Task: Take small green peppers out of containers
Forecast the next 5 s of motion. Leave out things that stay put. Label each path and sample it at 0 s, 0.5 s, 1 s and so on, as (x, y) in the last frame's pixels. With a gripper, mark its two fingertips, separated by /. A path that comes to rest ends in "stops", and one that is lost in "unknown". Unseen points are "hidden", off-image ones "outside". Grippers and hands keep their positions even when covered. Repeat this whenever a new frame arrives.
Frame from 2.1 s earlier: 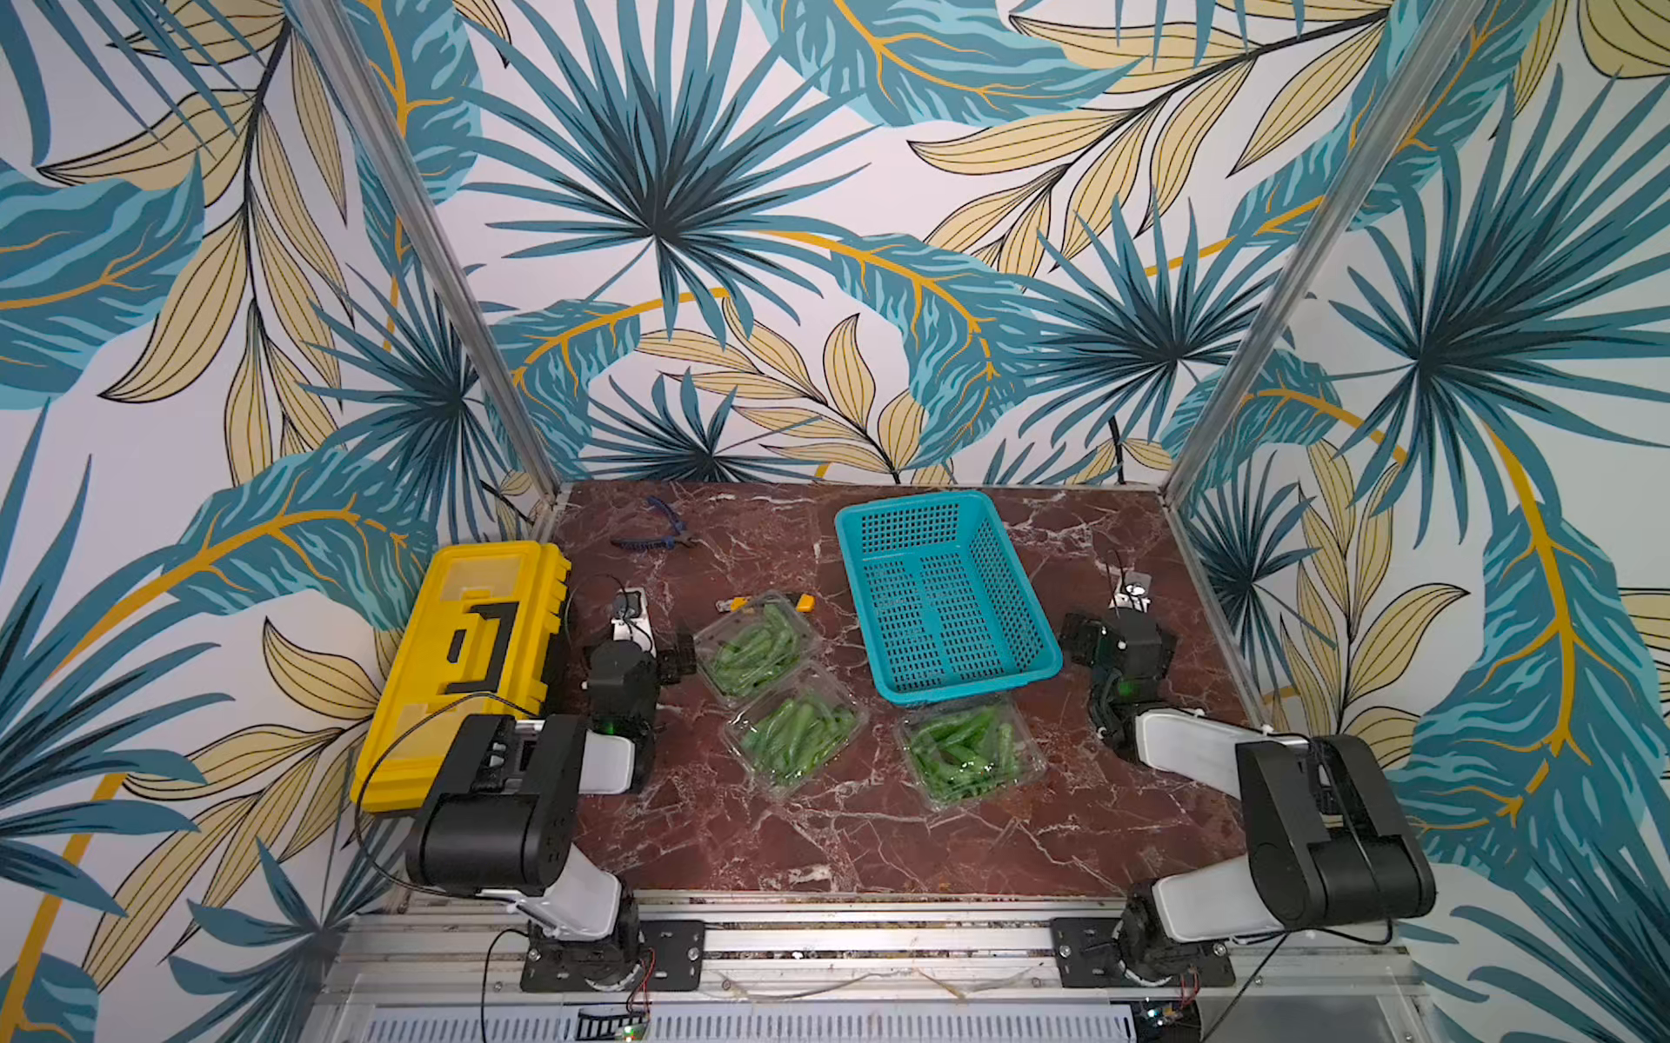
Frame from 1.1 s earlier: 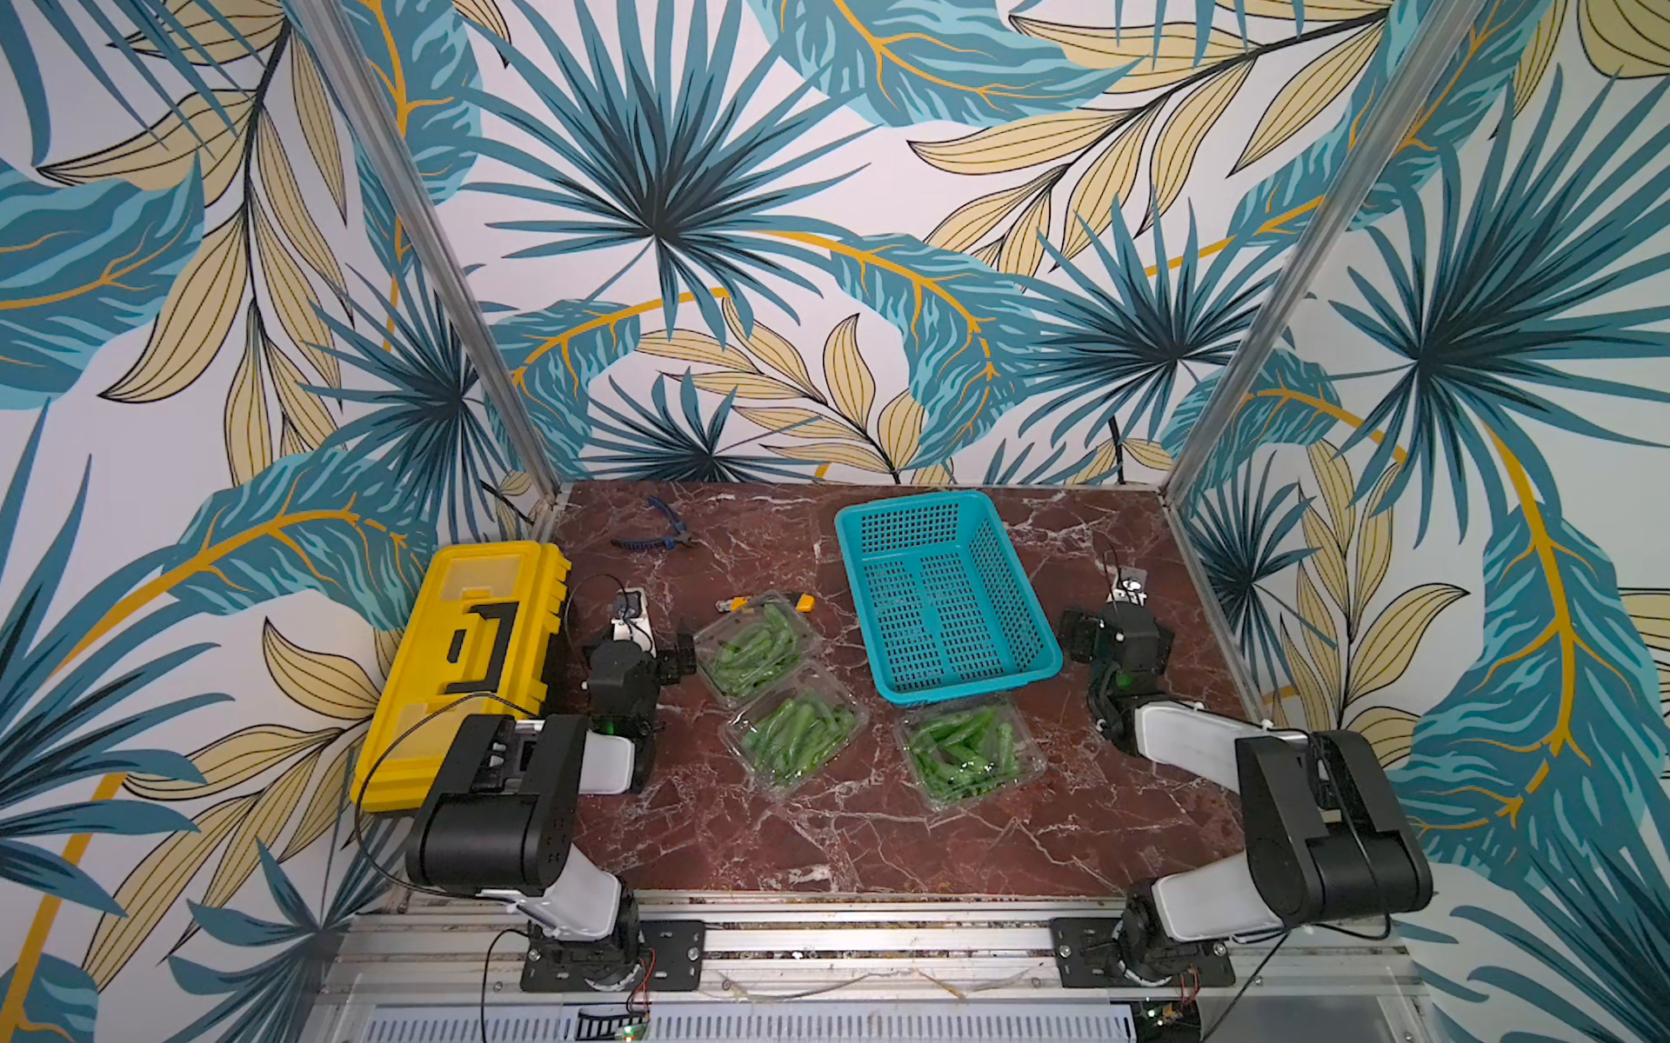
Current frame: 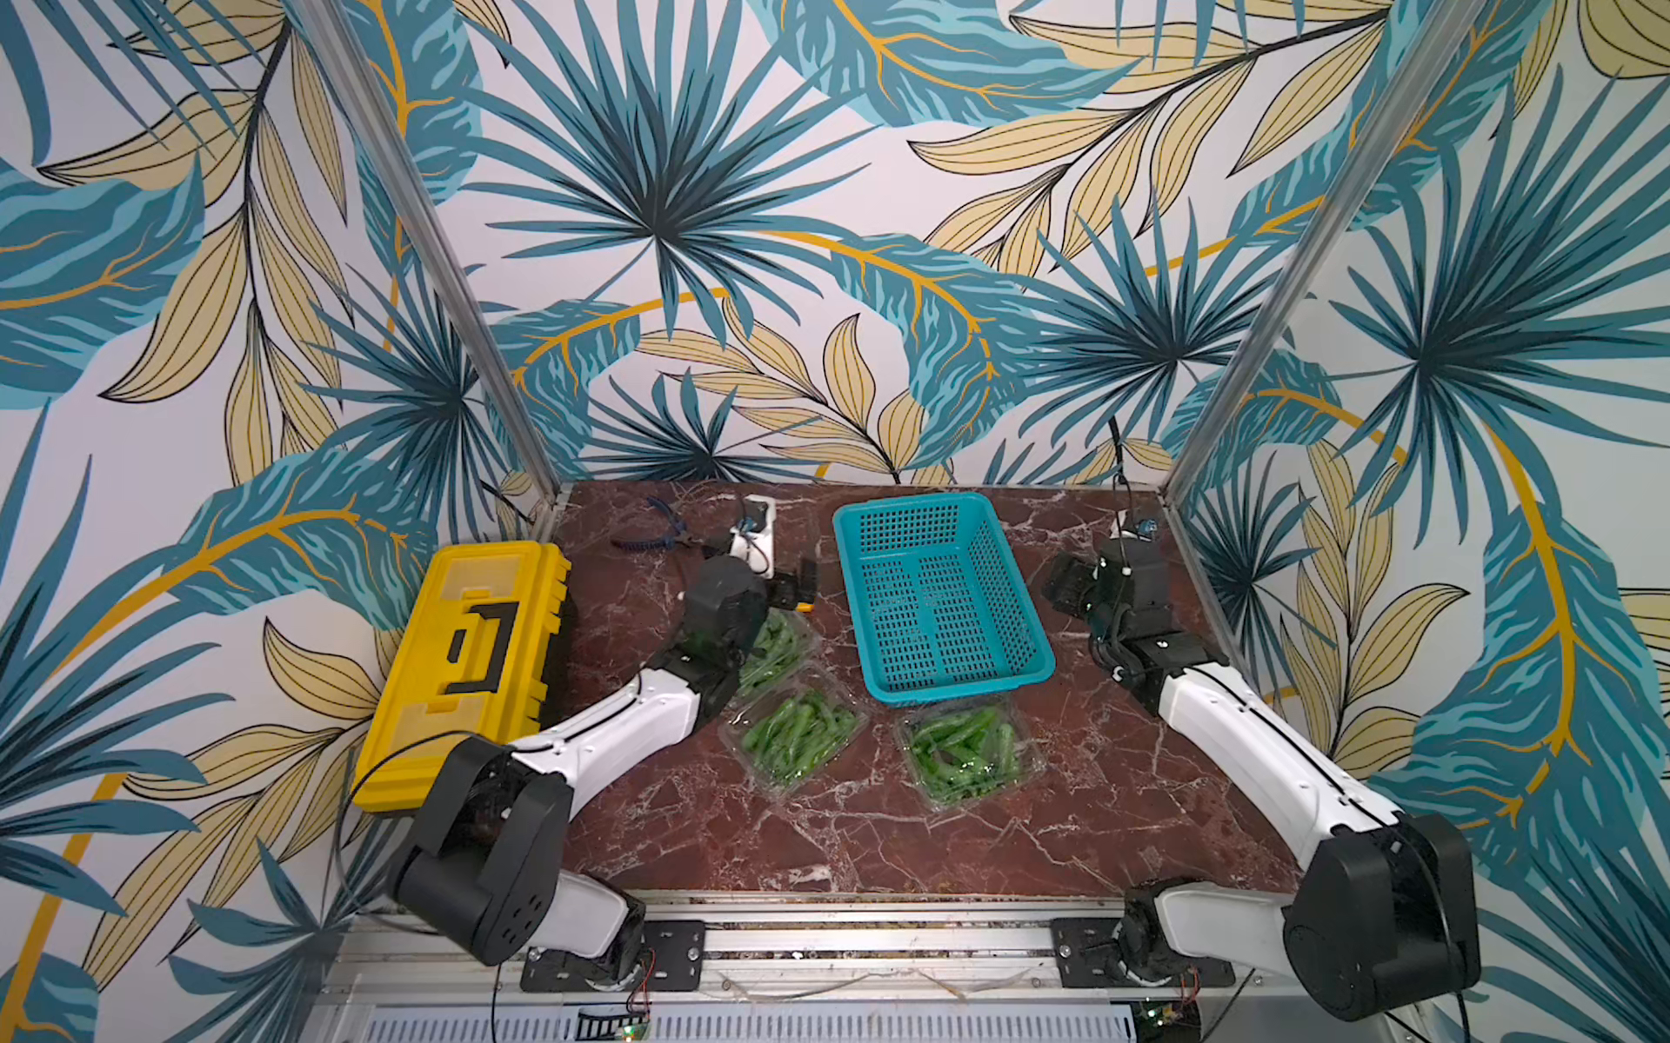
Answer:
teal plastic basket: (939, 595) (939, 595) (969, 572) (986, 563) (986, 563) (986, 563) (986, 563) (986, 558) stops
clear clamshell pepper container: (965, 751) (965, 751) (965, 751) (965, 751) (965, 751) (961, 752) (954, 753) (932, 733) (942, 699) (942, 712) (937, 713)
small green pepper: (976, 733) (976, 733) (976, 733) (976, 733) (976, 733) (973, 735) (969, 740) (945, 730) (958, 699) (958, 712) (950, 714)
small green pepper: (945, 738) (945, 738) (945, 738) (945, 738) (945, 738) (939, 741) (931, 745) (905, 730) (916, 701) stops
small green pepper: (971, 759) (971, 759) (971, 759) (971, 759) (971, 759) (966, 760) (957, 761) (932, 746) (942, 714) stops
left gripper: (811, 568)/(809, 597) (892, 589)/(877, 623) (917, 595)/(899, 629) (959, 648)/(932, 678) (965, 685)/(935, 712) (964, 704)/(932, 728) (965, 713)/(934, 734) (958, 701)/(926, 725) stops
right gripper: (1054, 563)/(1041, 595) (1028, 602)/(1018, 634) (1045, 589)/(1048, 622) (1066, 590)/(1060, 619) (1048, 657)/(1039, 686) (1022, 702)/(1012, 731) (1003, 734)/(995, 763) (978, 673)/(986, 701) (986, 641)/(986, 670) (1005, 628)/(999, 657) (982, 674)/(985, 703)

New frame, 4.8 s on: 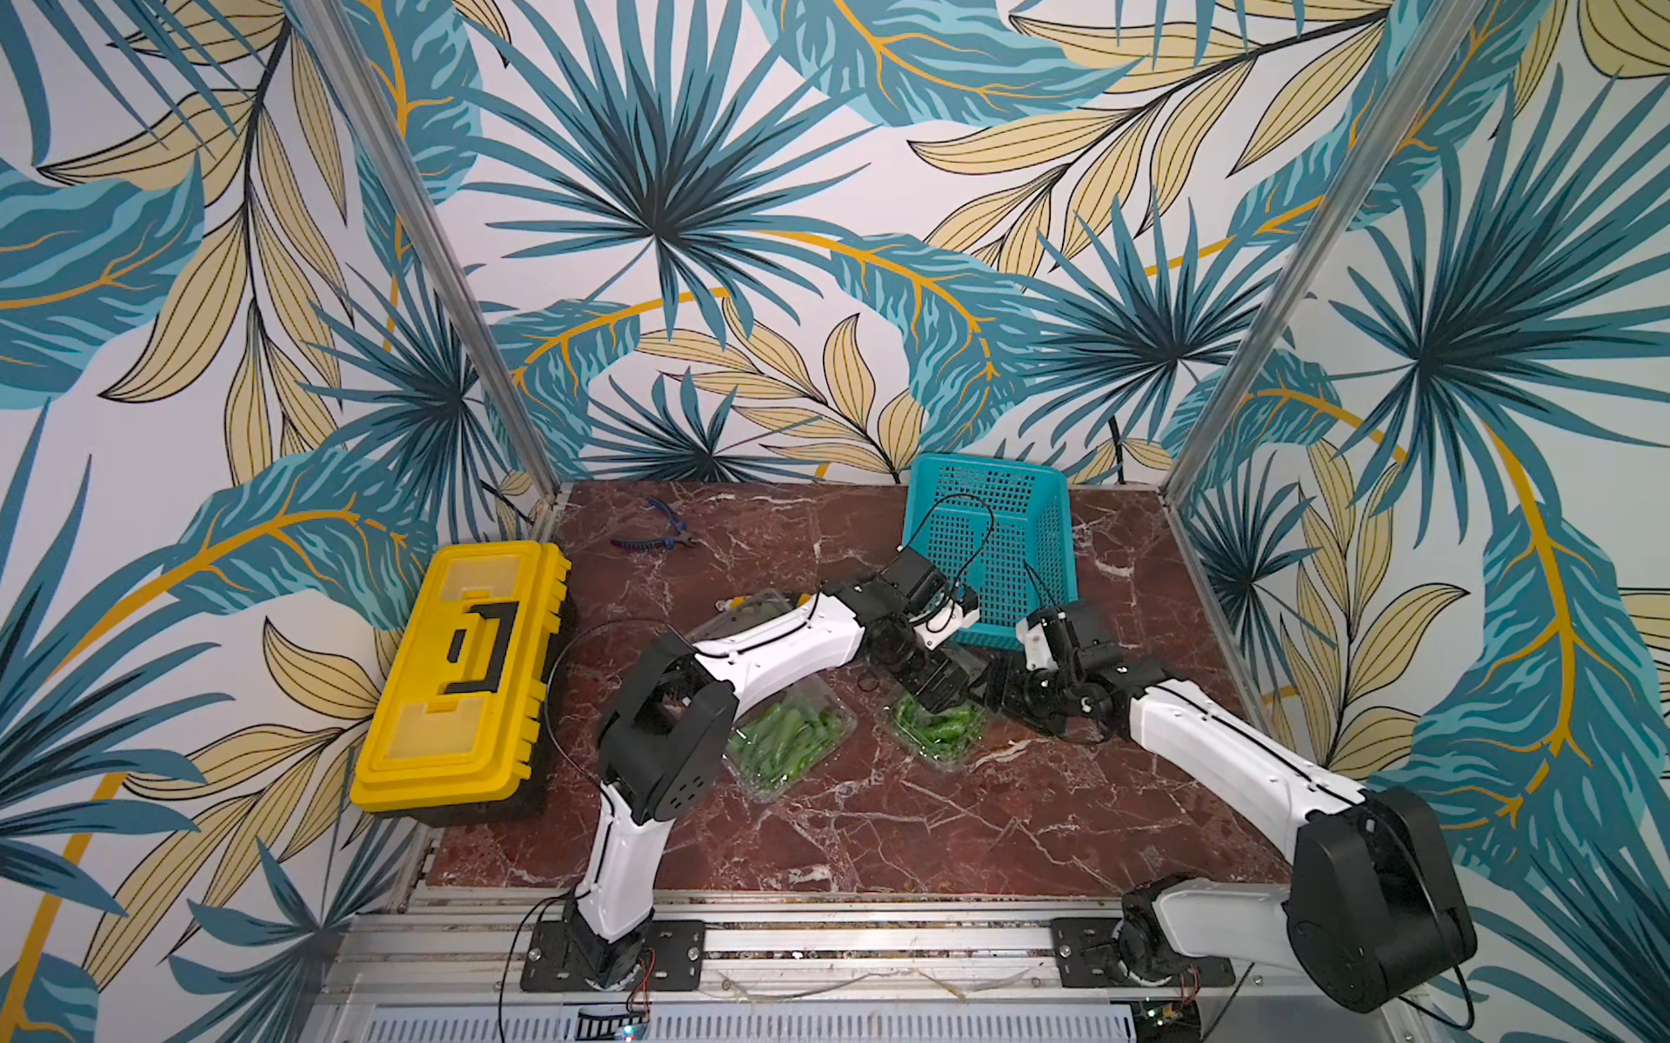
clear clamshell pepper container: (939, 714) (934, 712) (934, 712) (929, 706) (928, 704) (928, 704) (926, 704) (921, 691) (918, 675) stops
right gripper: (984, 670)/(986, 699) (978, 681)/(984, 709) (976, 678)/(981, 707) (970, 676)/(976, 705) (968, 672)/(970, 701) (964, 672)/(967, 701) (958, 675)/(965, 704) (963, 657)/(968, 686) (955, 644)/(965, 673) stops

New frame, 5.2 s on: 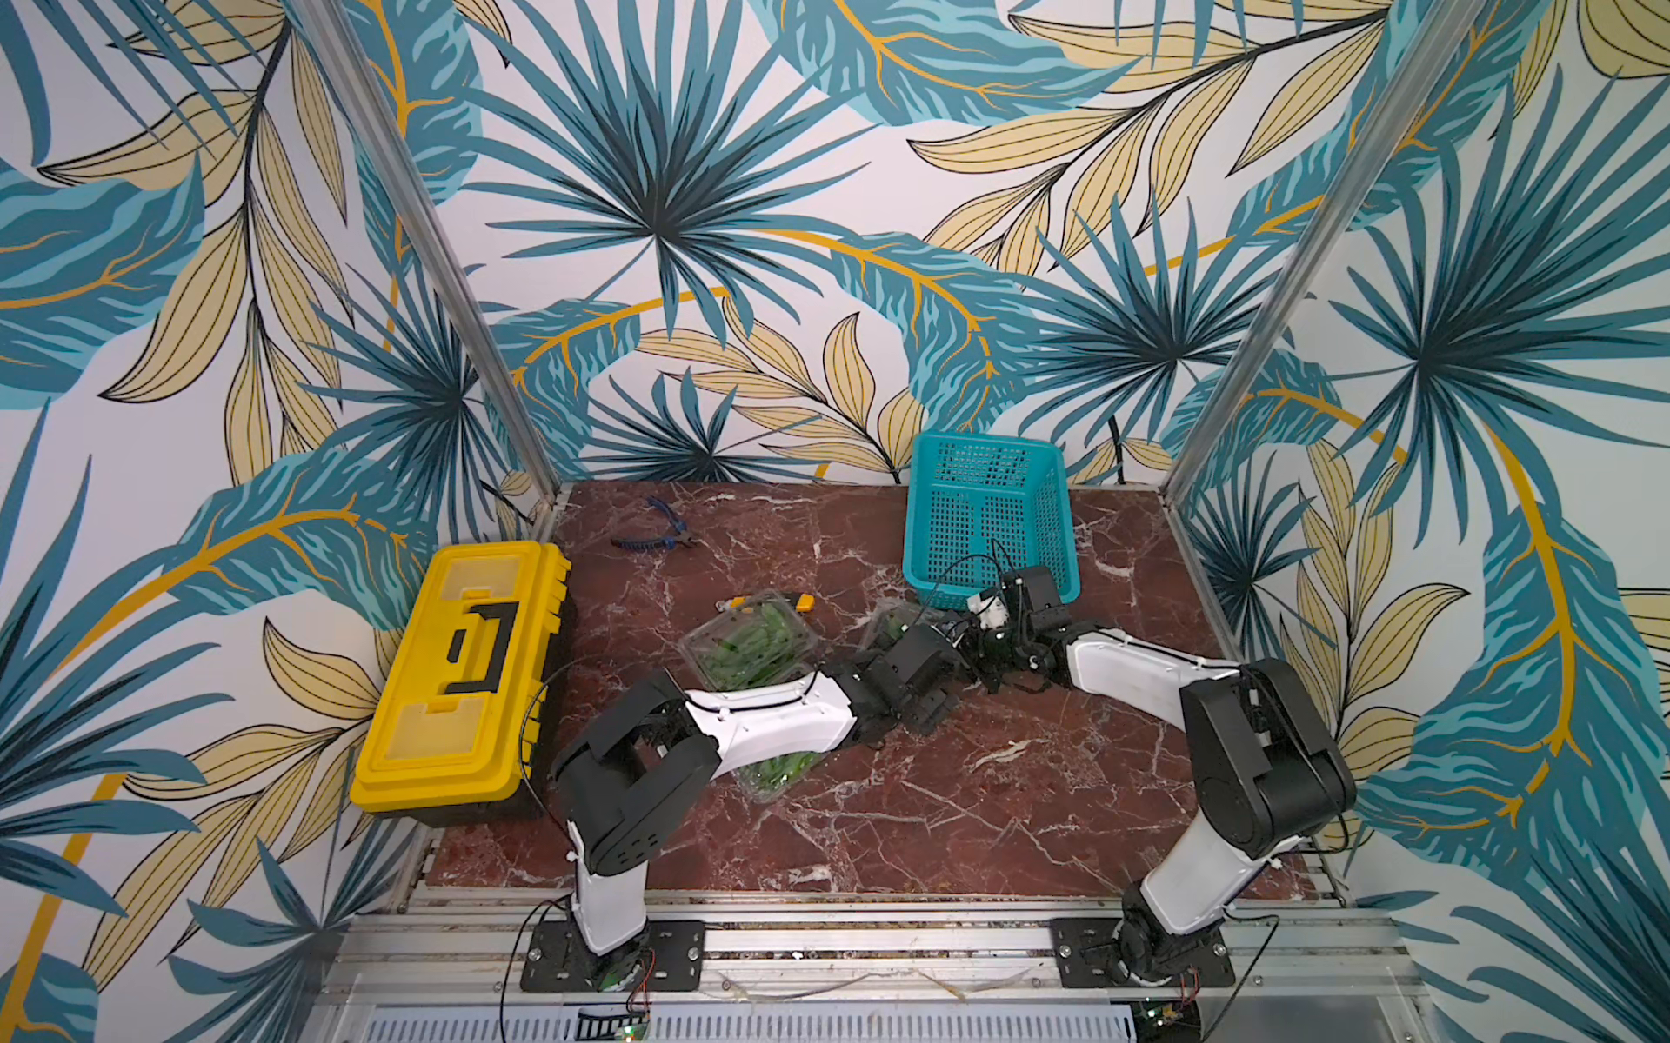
left gripper: (945, 696)/(918, 725) (946, 696)/(921, 724) (946, 695)/(923, 721) (942, 692)/(918, 718) (941, 692)/(917, 719) (937, 685)/(913, 714) (939, 681)/(913, 710) (939, 683)/(913, 712) (939, 683)/(913, 712) (900, 641)/(879, 670) (888, 627)/(873, 660)

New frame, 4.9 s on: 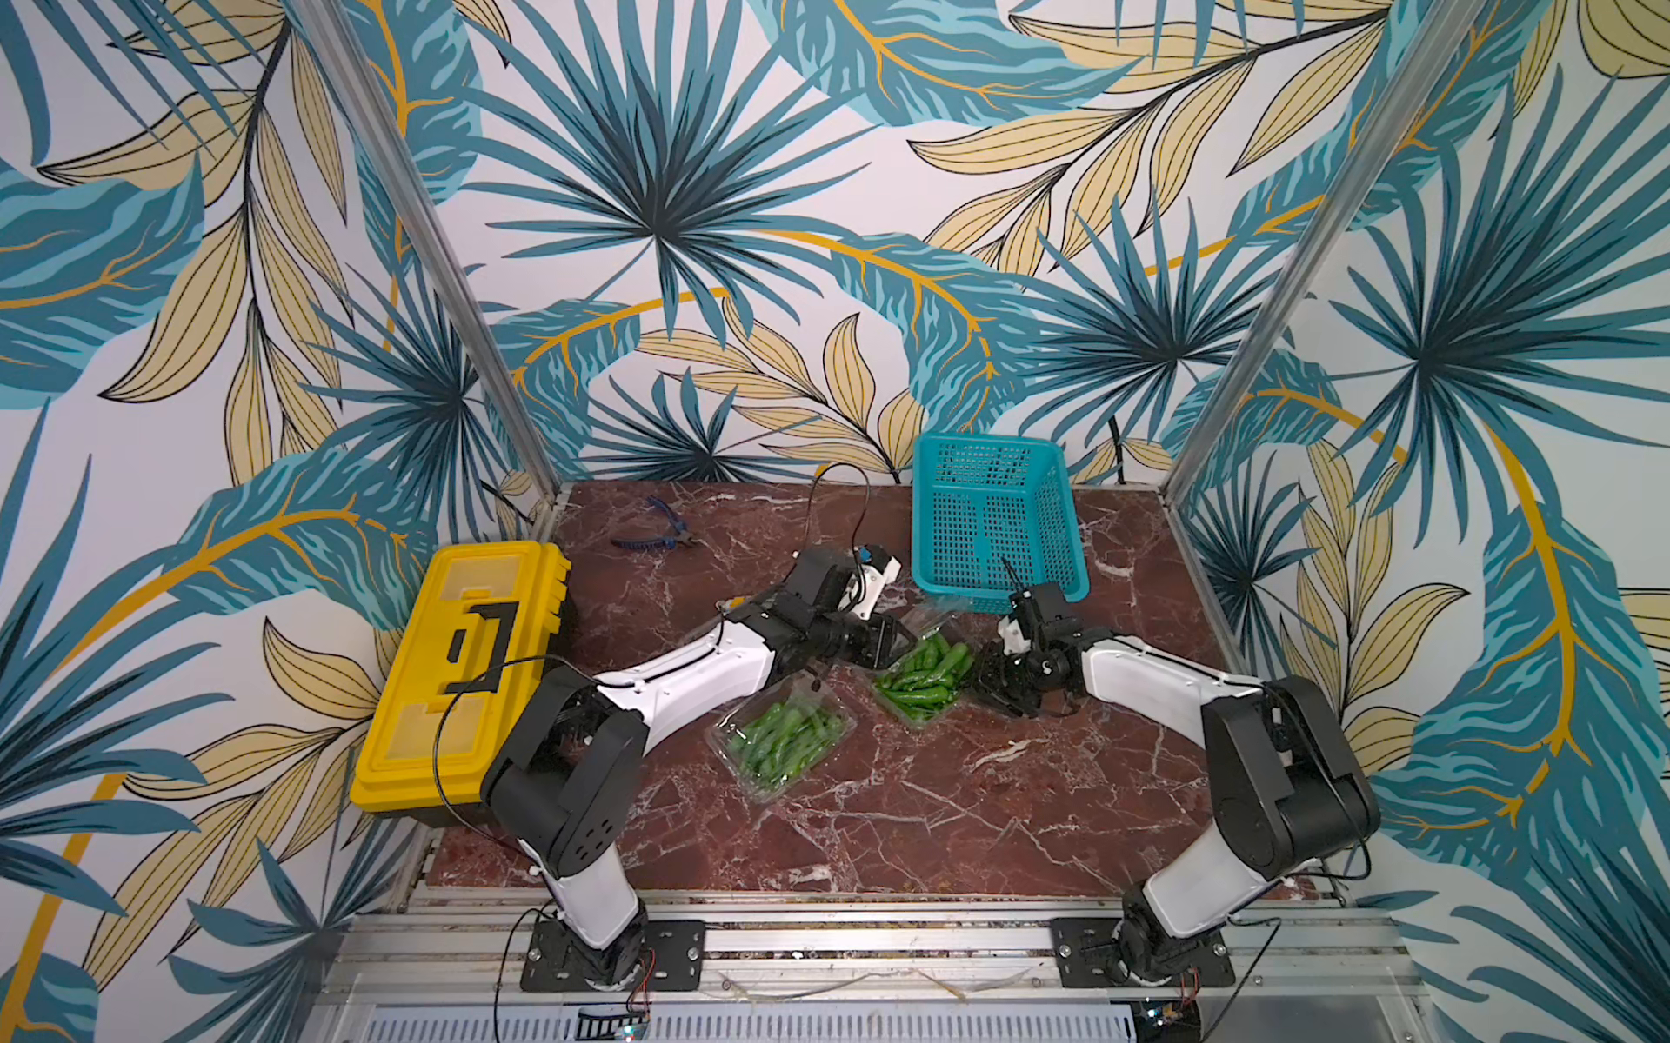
small green pepper: (950, 662) (952, 668) (950, 669) (949, 659) (942, 630) (972, 608) (985, 596) stops
small green pepper: (918, 662) (918, 663) (917, 666) (921, 670) (924, 673) (924, 673) (925, 675) (927, 678) (932, 674) (941, 654) (949, 635)
left gripper: (895, 636)/(877, 668) (869, 606)/(862, 640) (850, 595)/(848, 629) (845, 597)/(842, 631) (823, 600)/(816, 631) (881, 629)/(868, 659) (918, 652)/(900, 680) (931, 668)/(910, 693) (941, 674)/(917, 699) (947, 663)/(922, 690) (952, 653)/(926, 681)
right gripper: (971, 662)/(976, 691) (988, 653)/(991, 681) (962, 642)/(967, 670) (952, 638)/(960, 661) (945, 595)/(955, 611) (965, 578)/(979, 597) (982, 573)/(996, 595) (994, 576)/(1004, 601) (1002, 580)/(1010, 606) stops

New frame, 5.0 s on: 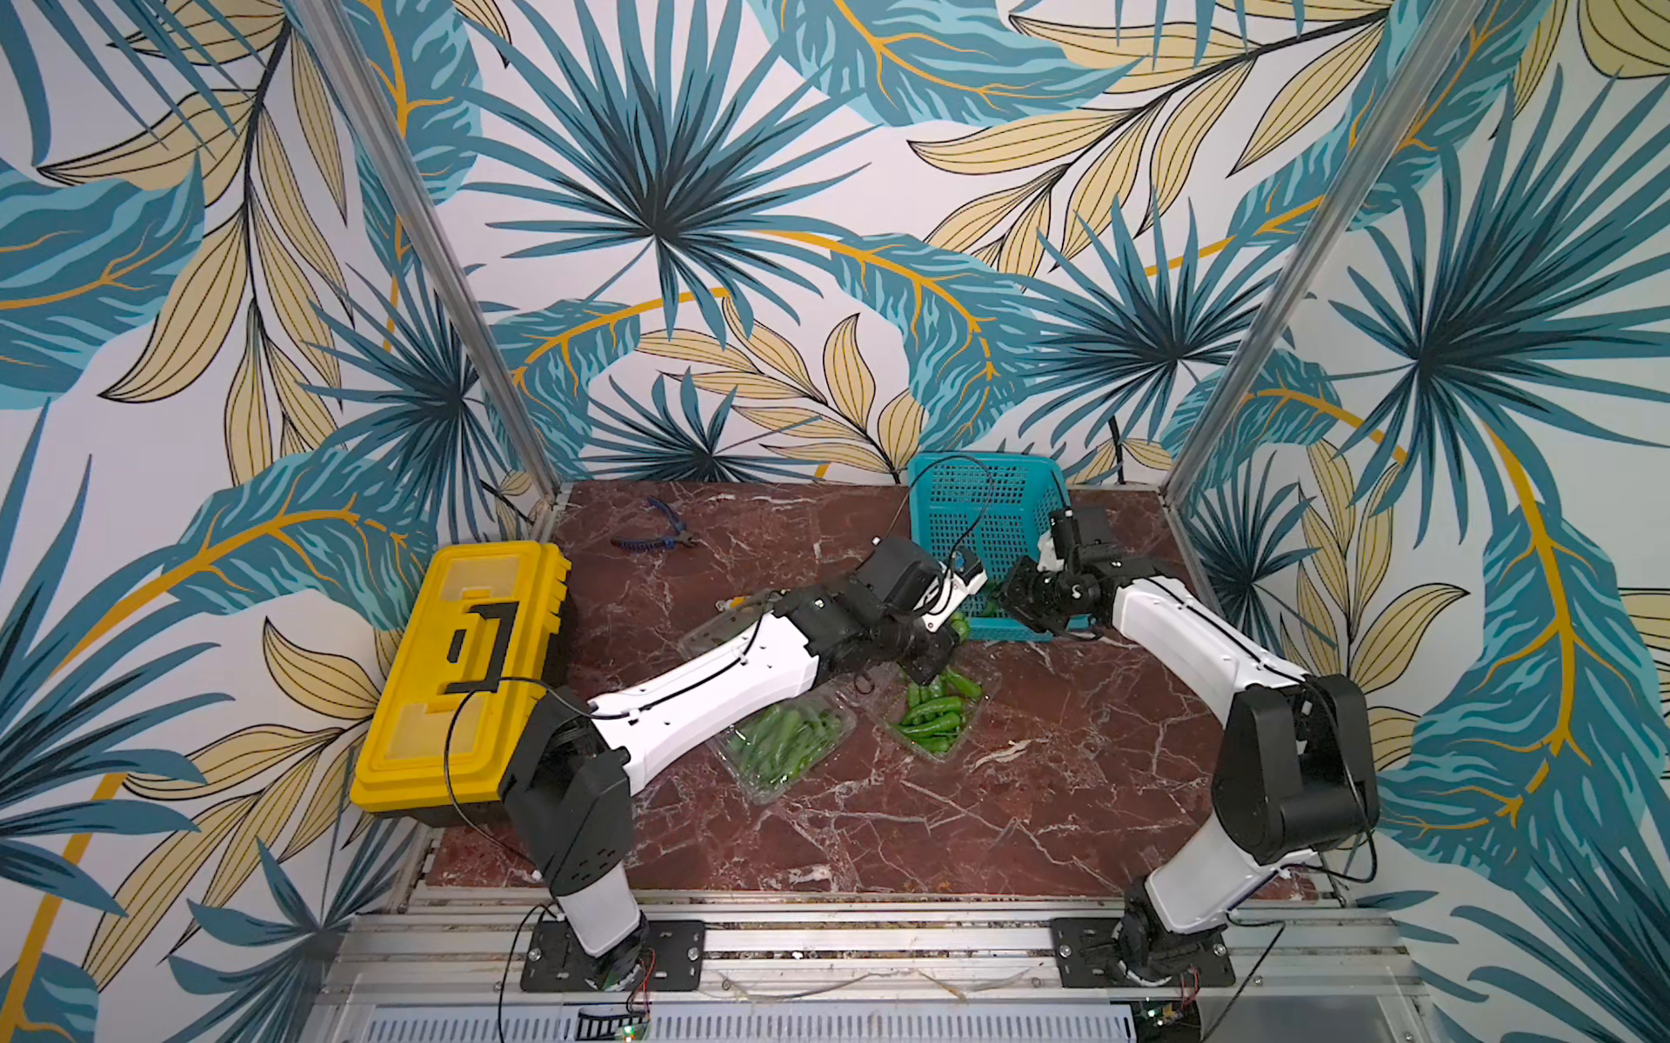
small green pepper: (950, 634) (974, 529) (975, 544) (971, 579) stops
left gripper: (952, 652)/(926, 681) (976, 545)/(952, 574) (977, 515)/(959, 546) (959, 510)/(947, 544) (890, 534)/(884, 566) (851, 548)/(848, 579) stops
right gripper: (1005, 587)/(1012, 613) (1000, 593)/(1008, 619) (984, 604)/(993, 628) (965, 619)/(976, 643) (952, 649)/(963, 676) (939, 668)/(950, 696) (927, 669)/(938, 697) (921, 676)/(933, 705) (920, 691)/(936, 719) (915, 704)/(932, 729) (915, 709)/(930, 732)

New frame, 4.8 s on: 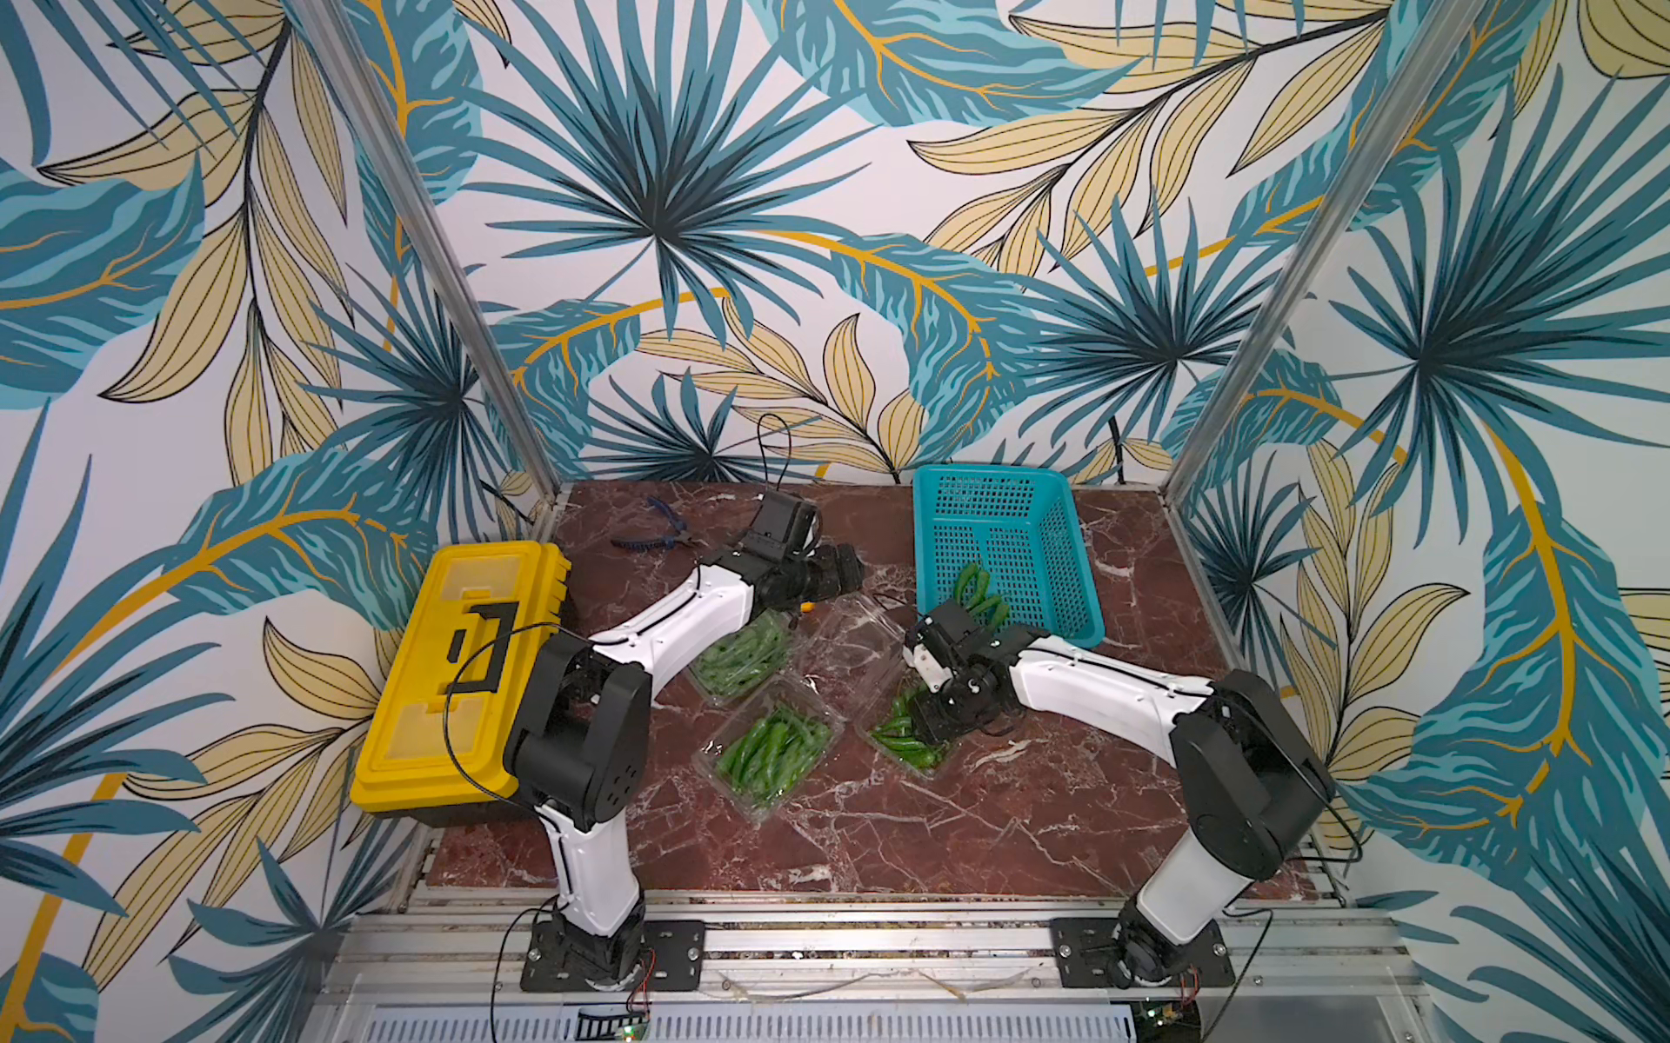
small green pepper: (911, 701) (906, 690) (901, 678) (948, 595) (987, 577) (996, 598) stops
left gripper: (859, 555)/(856, 587) (862, 559)/(859, 590) (866, 563)/(863, 594) (875, 568)/(873, 599) (900, 588)/(892, 621) (917, 628)/(899, 656) (919, 667)/(892, 687) (910, 677)/(880, 692) (904, 684)/(873, 698) (909, 681)/(880, 697) (913, 678)/(887, 696)
right gripper: (913, 712)/(929, 735) (917, 704)/(931, 727) (920, 695)/(934, 719) (957, 622)/(966, 649) (994, 592)/(1002, 619) (1010, 588)/(1016, 615) (1019, 577)/(1021, 605) (1021, 580)/(1021, 608) (1012, 583)/(1014, 612) stops

